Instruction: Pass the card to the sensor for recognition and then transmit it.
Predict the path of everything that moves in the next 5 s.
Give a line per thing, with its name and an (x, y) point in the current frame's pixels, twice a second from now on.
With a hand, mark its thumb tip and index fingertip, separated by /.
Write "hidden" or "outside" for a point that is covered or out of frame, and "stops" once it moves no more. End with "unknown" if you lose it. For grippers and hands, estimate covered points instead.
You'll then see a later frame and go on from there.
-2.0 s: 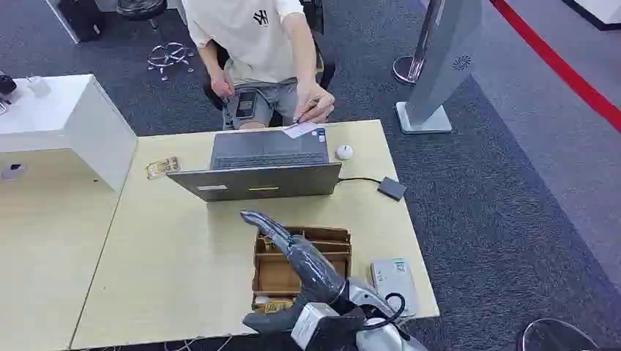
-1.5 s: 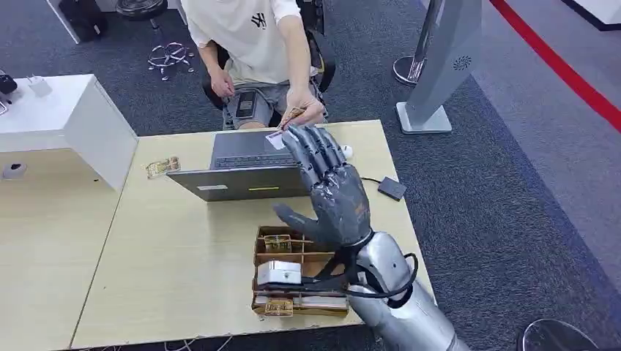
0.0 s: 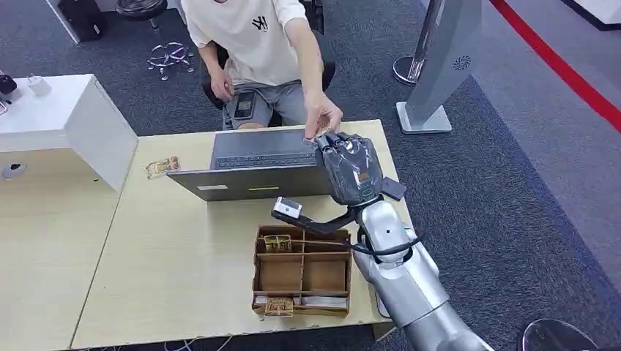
white ID card: (321, 144) (310, 163) (315, 194) (352, 220) (376, 236) (401, 251) (408, 260) (411, 268) (412, 273) stops
gold patterned card: (322, 128) (280, 89) (262, 93) (270, 95) (286, 96) (303, 97) (321, 145) (339, 206) (348, 244) (343, 249) (340, 252)
smartphone: (244, 105) (243, 104) (247, 104) (252, 104) (263, 106) (273, 108) (276, 114) (277, 122) (278, 126) stops
robot hand: (323, 152)/(316, 139) (314, 167)/(316, 155) (323, 194)/(340, 180) (361, 221)/(381, 208) (385, 236)/(403, 226) (409, 252)/(425, 245) (416, 262)/(430, 253) (418, 270)/(431, 258) (419, 276)/(431, 262) stops
human hand on the left: (232, 92)/(227, 101) (227, 98)/(225, 107) (240, 98)/(235, 107) (251, 97)/(242, 108) (256, 102)/(253, 112) (262, 108)/(265, 117) (265, 113)/(266, 122) (267, 119)/(265, 127) stops
human hand on the right: (309, 137)/(326, 134) (277, 88)/(282, 94) (260, 92)/(267, 99) (269, 93)/(276, 98) (285, 94)/(293, 99) (301, 95)/(311, 100) (322, 142)/(329, 148) (345, 201)/(347, 208) (354, 239)/(353, 248) (344, 246)/(341, 256) (334, 235)/(352, 258)

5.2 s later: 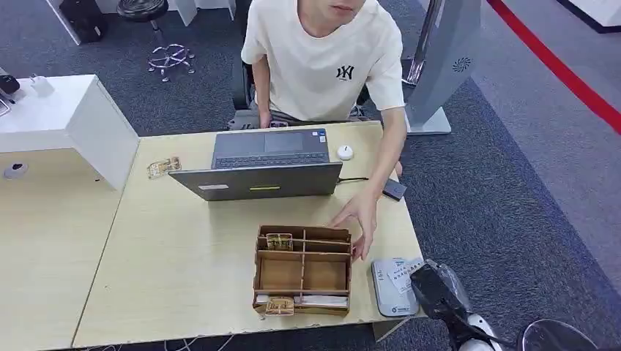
white ID card: (408, 275) (407, 275) (406, 274) (405, 273) (405, 273) (407, 271) (412, 267) (417, 262) (428, 259) (442, 258) (441, 249)
gold patterned card: (163, 167) (163, 167) (163, 167) (163, 167) (163, 167) (185, 174) (240, 191) (294, 207) (319, 249) (324, 306) (324, 306)
robot hand: (414, 277)/(427, 263) (413, 277)/(426, 262) (412, 276)/(426, 260) (411, 275)/(425, 259) (410, 274)/(424, 259) (412, 273)/(426, 257) (417, 269)/(431, 254) (422, 265)/(436, 250) (433, 263)/(448, 249) (447, 261)/(465, 251) (447, 254)/(465, 244)
human hand on the right: (331, 225)/(363, 258) (345, 194)/(359, 213) (337, 151)/(341, 161) (259, 130)/(260, 139) (173, 158)/(164, 164) (186, 168)/(178, 175) (242, 185)/(238, 192) (297, 201)/(299, 209) (319, 245)/(325, 257) (319, 307)/(327, 325) (335, 187)/(340, 201)

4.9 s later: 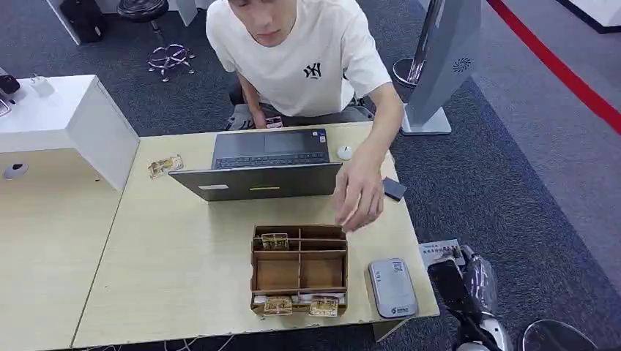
white ID card: (441, 254) (440, 230) (379, 208) (330, 143) (309, 107) (333, 105) (358, 104) (372, 121) (372, 133) (367, 134) (363, 135)
smartphone: (275, 125) (271, 113) (247, 96) (238, 96) (226, 105) (231, 100) (237, 95) stops
robot hand: (447, 260)/(464, 248) (447, 232)/(470, 228) (388, 214)/(391, 204) (337, 148)/(337, 137) (312, 113)/(310, 99) (301, 150)/(302, 117) (290, 186)/(293, 134) (313, 217)/(312, 189) (327, 236)/(324, 227) (320, 250)/(318, 238) (313, 264)/(312, 249)
human hand on the left: (265, 122)/(263, 131) (261, 109)/(262, 121) (242, 89)/(235, 98) (245, 80)/(228, 96) (236, 91)/(214, 104) (235, 88)/(219, 101) (234, 85)/(223, 98) (235, 83)/(224, 96) stops
human hand on the right: (338, 213)/(343, 229) (325, 82)/(328, 92) (301, 81)/(305, 87) (310, 86)/(331, 102) (302, 104)/(314, 104) (330, 100)/(341, 101) (358, 96)/(368, 99) (370, 111)/(381, 115) (357, 115)/(366, 120) (332, 104)/(340, 111) (307, 92)/(313, 101)

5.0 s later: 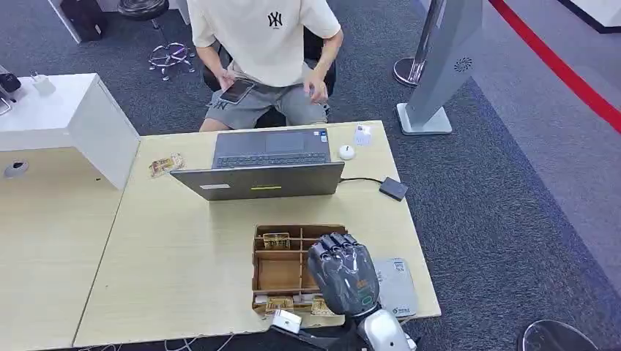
gold patterned card: hidden hidden hidden (334, 250) (336, 250) (330, 246) (337, 228) (343, 209) (305, 190) (287, 142) (283, 131)
smartphone: (237, 91) (243, 93) (249, 94) (251, 94) (248, 92) stops
robot hand: (313, 264)/(312, 249) (319, 262)/(320, 243) (325, 261)/(327, 237) (331, 259)/(333, 236) (338, 256)/(338, 242) (336, 252)/(334, 239) (347, 238)/(345, 225) (359, 223)/(357, 210) (320, 201)/(316, 189) (296, 147)/(291, 135) (290, 135)/(284, 121)
human hand on the left: (234, 80)/(224, 91) (237, 84)/(229, 95) (241, 88)/(234, 99) (241, 91)/(235, 102) (237, 94)/(231, 103) stops
human hand on the right: (307, 92)/(313, 101) (288, 89)/(293, 100) (270, 85)/(273, 100) (259, 83)/(260, 100) stops

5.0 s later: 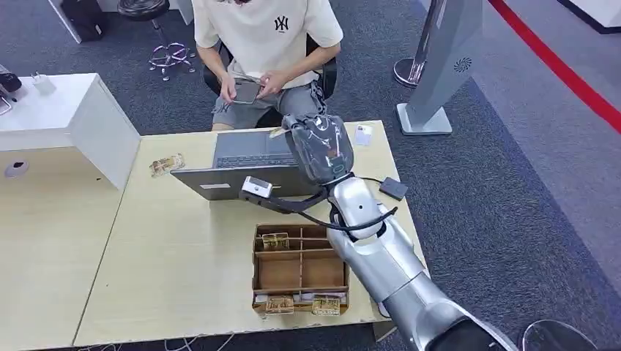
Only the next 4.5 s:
gold patterned card: (283, 131) (281, 137) (279, 146) (278, 153) (279, 155) (279, 155) (280, 154) (287, 143) (315, 119) (373, 143)
smartphone: (245, 91) (245, 93) (241, 95) (234, 96) (238, 90) (233, 94) (227, 98) (224, 97) (226, 95) (231, 93)
robot hand: (290, 135)/(284, 121) (287, 140)/(282, 127) (284, 149)/(279, 135) (284, 155)/(279, 141) (285, 157)/(280, 144) (285, 157)/(280, 144) (286, 158)/(281, 144) (284, 164)/(281, 140) (274, 186)/(278, 123) (274, 212)/(302, 131)
human hand on the left: (235, 94)/(230, 103) (233, 94)/(230, 104) (232, 92)/(227, 105) (228, 90)/(220, 102) (235, 79)/(224, 95) (229, 85)/(218, 99) (222, 90)/(211, 101) (218, 90)/(207, 100) (219, 88)/(209, 99) (223, 88)/(213, 98)
human hand on the right: (261, 80)/(257, 98) (261, 81)/(257, 100) (261, 83)/(257, 101) (260, 87)/(258, 100) (261, 88)/(259, 100) (273, 107)/(276, 120) (284, 125)/(292, 137) (293, 131)/(303, 131) (320, 110)/(327, 114) (370, 131)/(380, 135)

